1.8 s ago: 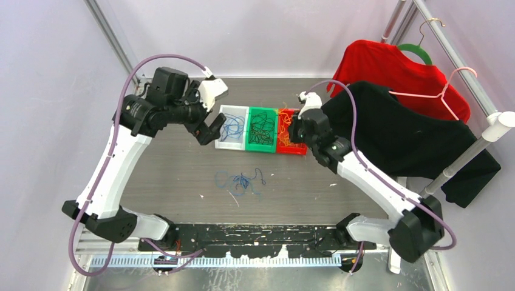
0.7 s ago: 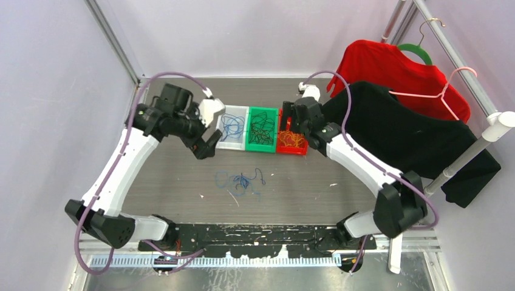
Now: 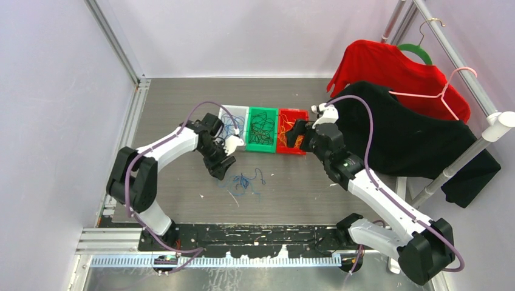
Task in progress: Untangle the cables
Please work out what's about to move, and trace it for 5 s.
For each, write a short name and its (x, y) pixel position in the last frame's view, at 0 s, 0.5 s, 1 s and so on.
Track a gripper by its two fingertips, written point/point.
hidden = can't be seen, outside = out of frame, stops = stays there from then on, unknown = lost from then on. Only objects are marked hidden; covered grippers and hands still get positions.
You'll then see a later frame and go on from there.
light blue cable: (237, 183) (234, 175) (225, 160) (213, 150) (202, 124) (178, 62) (154, 83) (198, 89) (216, 101) (230, 108) (234, 115)
dark blue cable: (246, 178) (247, 177) (239, 173) (227, 174) (221, 172) (213, 162) (210, 161) stops
robot's left gripper: (219, 169)/(223, 178) (222, 163)/(222, 163) (214, 118)/(214, 118) (211, 107)/(211, 108) (196, 78)/(196, 79) outside outside (178, 42)/(179, 43) (206, 53)/(207, 53) (221, 59)/(222, 60) (227, 75)/(228, 76)
robot's right gripper: (287, 134)/(308, 135) (270, 144)/(290, 141) (230, 165)/(245, 150) (209, 162)/(223, 148) (203, 171)/(215, 160) (216, 179)/(227, 173) (220, 170)/(228, 166) (205, 149)/(218, 137) (228, 123)/(239, 119) (249, 137)/(260, 134) (262, 139)/(273, 137)

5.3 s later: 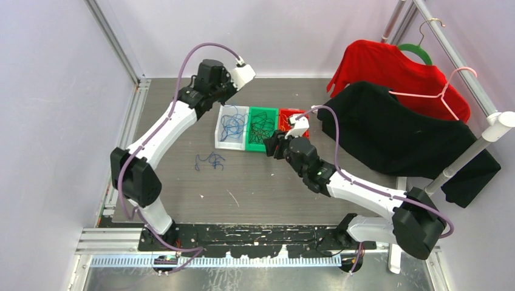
dark blue cable: (209, 162) (209, 162) (209, 162) (209, 162) (209, 162) (209, 162) (211, 153) (219, 140) (229, 129) stops
robot's left gripper: (230, 89)/(230, 89) (234, 110)/(234, 110) (235, 122)/(235, 122) (230, 113)/(242, 126) (213, 103)/(229, 117) (167, 126)/(187, 136) (162, 130)/(182, 141) stops
robot's right gripper: (265, 140)/(276, 138) (272, 141)/(283, 140) (273, 140)/(284, 140) (273, 142)/(285, 141) (253, 135)/(269, 132) (211, 168)/(227, 159) (220, 161)/(220, 161) (236, 116)/(236, 116) (241, 122)/(241, 122) (233, 121)/(233, 121) (226, 125)/(240, 121)

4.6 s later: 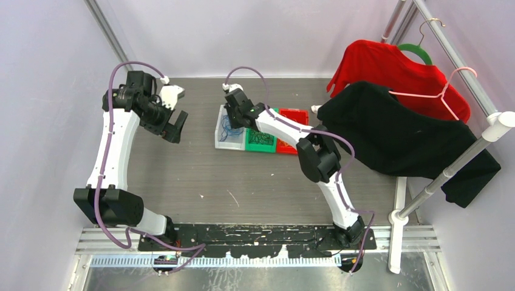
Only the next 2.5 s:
robot's left gripper: (158, 129)/(179, 141) (159, 127)/(180, 138) (164, 128)/(186, 134) (178, 149)/(198, 152) (175, 142)/(196, 144) (176, 141)/(197, 143)
robot's right gripper: (231, 124)/(234, 123) (225, 121)/(241, 116) (292, 108)/(317, 111) (348, 134)/(369, 146) (337, 142)/(358, 151) (336, 140)/(357, 148)

